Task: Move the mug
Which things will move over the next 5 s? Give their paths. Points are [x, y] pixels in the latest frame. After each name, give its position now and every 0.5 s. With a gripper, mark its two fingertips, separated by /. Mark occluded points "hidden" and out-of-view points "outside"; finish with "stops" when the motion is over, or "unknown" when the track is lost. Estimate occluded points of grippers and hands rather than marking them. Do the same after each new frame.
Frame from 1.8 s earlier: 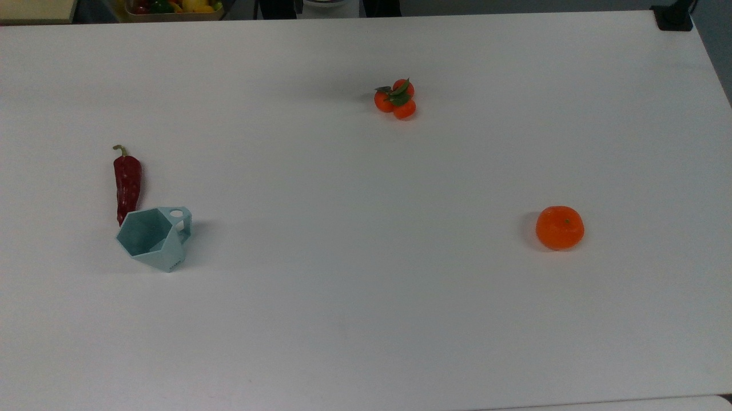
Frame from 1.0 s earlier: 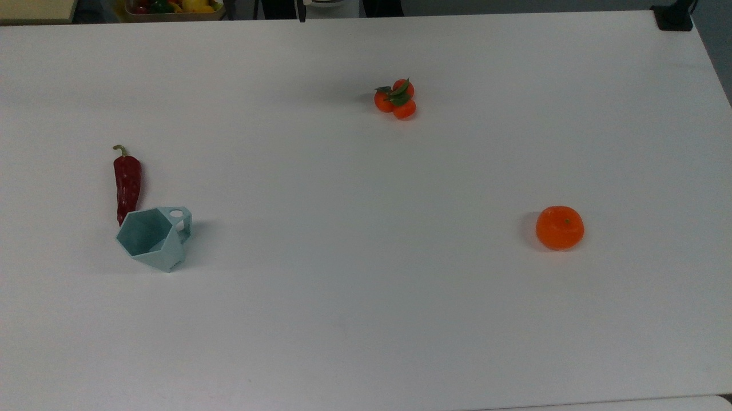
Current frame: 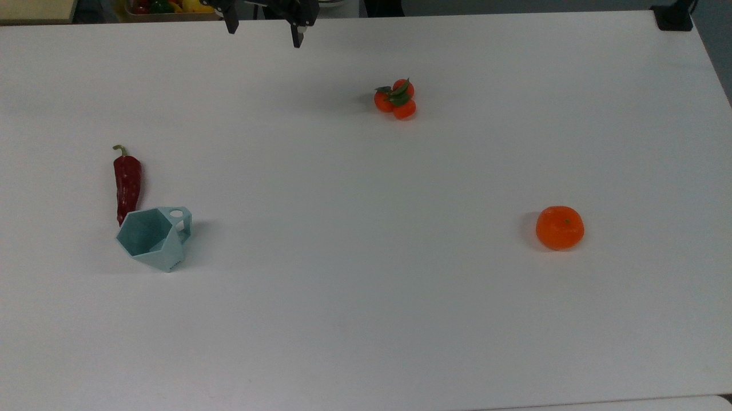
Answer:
light blue hexagonal mug: [154, 237] [154, 237] [154, 237] [154, 237] [154, 237] [154, 237] [154, 237] [153, 237] [144, 243] stops
gripper: [236, 31]/[295, 43] [214, 81]/[253, 111] [195, 137]/[220, 169] [196, 185]/[213, 208] [176, 193]/[193, 217] [172, 201]/[189, 225] [170, 205]/[188, 228] [167, 212]/[186, 233] [170, 226]/[182, 239] stops

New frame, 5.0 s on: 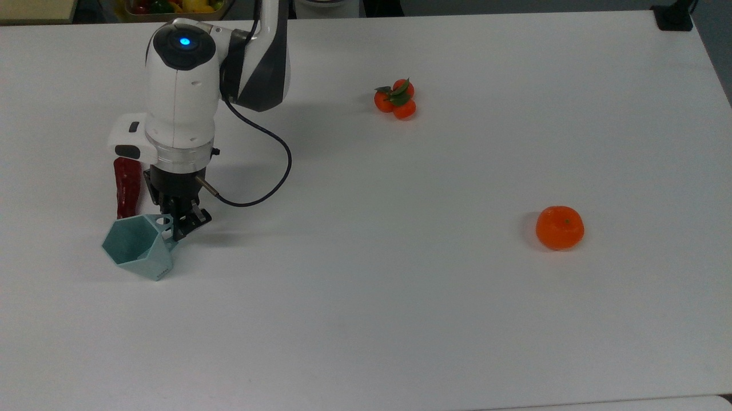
light blue hexagonal mug: [140, 245] [135, 245] [134, 232] [165, 185] [225, 132] [274, 102] [291, 102] [295, 113] [296, 118] stops
gripper: [171, 229]/[179, 237] [170, 230]/[177, 238] [160, 221]/[168, 229] [190, 169]/[201, 177] [245, 104]/[260, 107] [272, 73]/[286, 72] [281, 86]/[294, 85] [287, 97]/[299, 95] [287, 99]/[298, 98] [281, 97]/[306, 94] [270, 73]/[319, 68]

